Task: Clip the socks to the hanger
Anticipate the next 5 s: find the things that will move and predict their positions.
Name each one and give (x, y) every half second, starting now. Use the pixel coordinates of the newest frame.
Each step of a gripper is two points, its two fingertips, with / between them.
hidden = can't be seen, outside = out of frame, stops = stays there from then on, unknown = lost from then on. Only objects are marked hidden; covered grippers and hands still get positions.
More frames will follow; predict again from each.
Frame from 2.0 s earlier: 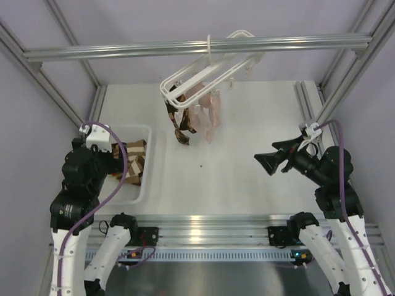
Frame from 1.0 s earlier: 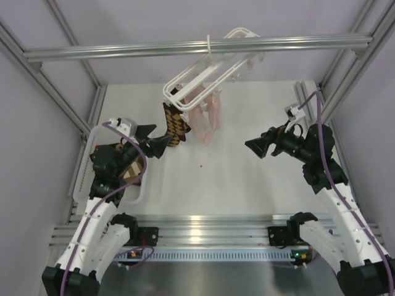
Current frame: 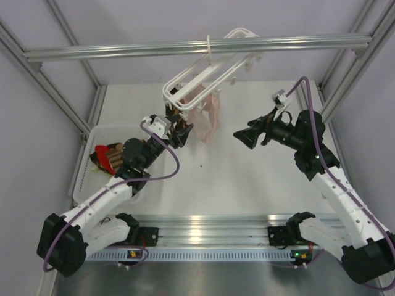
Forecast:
white clip hanger: (212, 69) (212, 69) (209, 71) (207, 73) (206, 72) (206, 71) (205, 70) (203, 73) (205, 71) (206, 69) (207, 68)
brown argyle socks: (177, 118) (177, 118) (175, 116) (176, 121) (175, 122) (176, 121) (175, 120) (174, 120) (171, 124) (176, 120) (176, 123)
pink socks: (204, 113) (204, 113) (202, 112) (202, 116) (199, 116) (200, 115) (197, 115) (198, 116) (196, 116) (199, 113) (199, 113)
robot's left gripper: (181, 115)/(193, 124) (187, 116)/(189, 118) (185, 114)/(187, 116) (182, 121)/(184, 124) (182, 123)/(185, 125) (183, 123)/(185, 125) (181, 123)/(186, 129) (174, 121)/(184, 131) (145, 127)/(160, 139) (112, 147)/(130, 153) (110, 153)/(123, 154)
robot's right gripper: (234, 133)/(247, 123) (230, 133)/(243, 123) (205, 127)/(213, 117) (187, 128)/(193, 121) (179, 121)/(187, 115) (177, 123)/(183, 119) (182, 119)/(183, 119) (181, 117)/(182, 117) (187, 116)/(187, 115) (189, 115)/(189, 115) (192, 114)/(193, 114)

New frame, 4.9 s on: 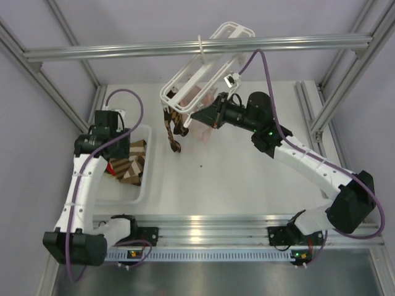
brown striped sock: (128, 170) (128, 170) (128, 169) (127, 159) (125, 147) (124, 143) (116, 114) (126, 168) (124, 173) stops
robot's left gripper: (110, 153)/(124, 154) (122, 162)/(132, 164) (130, 168)/(134, 169) (128, 155)/(128, 155) (123, 142)/(123, 142) (118, 137)/(118, 137) (111, 102)/(111, 102) (125, 169)/(125, 169) (121, 170)/(130, 177) (110, 151)/(120, 150) (112, 147)/(121, 147)

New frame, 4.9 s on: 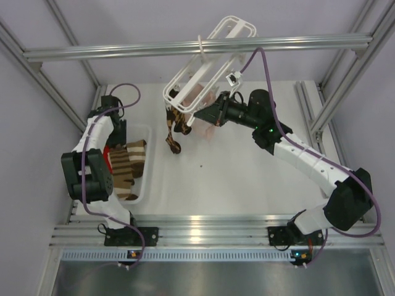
brown striped sock: (123, 173) (123, 173) (123, 169) (129, 157) (144, 128) (172, 150) (184, 154) (185, 147) (186, 146) (186, 141) (186, 142)
robot's left gripper: (111, 146)/(120, 146) (118, 151)/(119, 151) (114, 141)/(114, 141) (119, 140)/(119, 140) (131, 103)/(131, 103) (172, 137)/(172, 137) (188, 139)/(188, 139) (185, 129)/(185, 129) (186, 128)/(186, 128) (186, 126)/(186, 126) (188, 123)/(188, 123)

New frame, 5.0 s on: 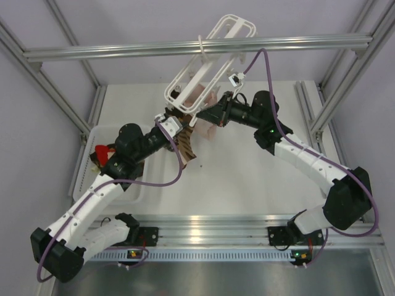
white clip hanger: (210, 64) (210, 65) (206, 68) (206, 70) (206, 70) (205, 70) (205, 69) (205, 70) (205, 74) (207, 76) (205, 72)
brown striped sock: (186, 142) (188, 142) (188, 142) (183, 143) (179, 148) (177, 149) (179, 148) (186, 142) (179, 142) (172, 129) (171, 135)
brown argyle socks: (177, 122) (176, 122) (175, 122) (172, 122) (172, 119) (174, 118) (172, 119) (171, 120) (170, 118) (172, 107) (170, 109)
robot's left gripper: (187, 123)/(187, 123) (189, 124)/(189, 124) (188, 123)/(188, 123) (182, 121)/(182, 121) (176, 126)/(176, 126) (175, 128)/(175, 128) (174, 127)/(174, 127) (168, 121)/(174, 126) (169, 107)/(171, 108) (158, 92)/(161, 93) (155, 107)/(163, 114)
robot's right gripper: (197, 113)/(198, 113) (197, 114)/(198, 113) (195, 115)/(199, 113) (200, 119)/(205, 115) (206, 110)/(211, 104) (196, 111)/(202, 104) (192, 108)/(193, 107) (190, 110)/(191, 109) (188, 110)/(189, 109) (177, 101)/(178, 100) (177, 108)/(178, 107)

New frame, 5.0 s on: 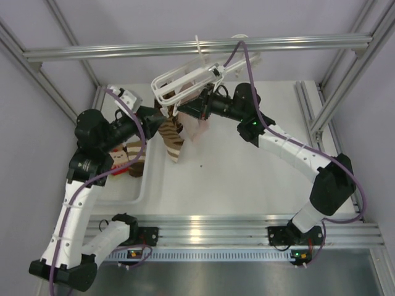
white clip hanger: (205, 72) (206, 70) (209, 67) (209, 69) (206, 69) (206, 70) (207, 72) (212, 73) (213, 72) (212, 70) (210, 69)
brown striped sock: (172, 138) (176, 136) (178, 131) (178, 138) (177, 138) (176, 138) (175, 137) (175, 138) (181, 134) stops
robot's left gripper: (158, 109)/(166, 116) (176, 113)/(182, 120) (181, 110)/(186, 116) (177, 108)/(183, 115) (182, 112)/(184, 113) (185, 113)/(187, 115) (181, 113)/(183, 114) (186, 115)/(187, 117) stops
robot's right gripper: (177, 108)/(178, 107) (180, 109)/(182, 108) (182, 109)/(184, 108) (183, 109)/(184, 108) (183, 110)/(184, 110) (192, 108)/(198, 104) (197, 109)/(197, 100) (193, 114)/(193, 104) (189, 116)/(187, 106) (185, 114)/(184, 106) (183, 107)/(183, 105)

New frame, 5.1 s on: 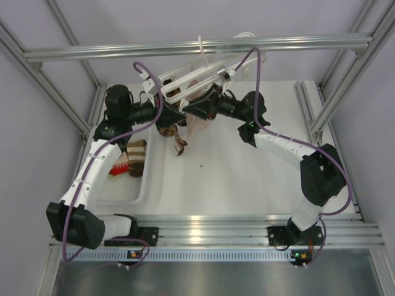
brown striped sock: (178, 133) (178, 138) (180, 133) (177, 138) (176, 130) (182, 134) (183, 138) (177, 140) (177, 141) (174, 139) (178, 136)
robot's left gripper: (186, 115)/(187, 116) (182, 119)/(188, 127) (178, 109)/(187, 119) (178, 103)/(187, 112) (181, 103)/(184, 106) (184, 108)/(186, 109) (185, 110)/(187, 112) (186, 111)/(188, 113) (178, 108)/(188, 117) (183, 106)/(191, 114) (186, 106)/(189, 109)
robot's right gripper: (183, 108)/(183, 105) (183, 105)/(183, 103) (182, 105)/(183, 103) (182, 104)/(183, 103) (183, 103)/(184, 102) (187, 101)/(190, 97) stops

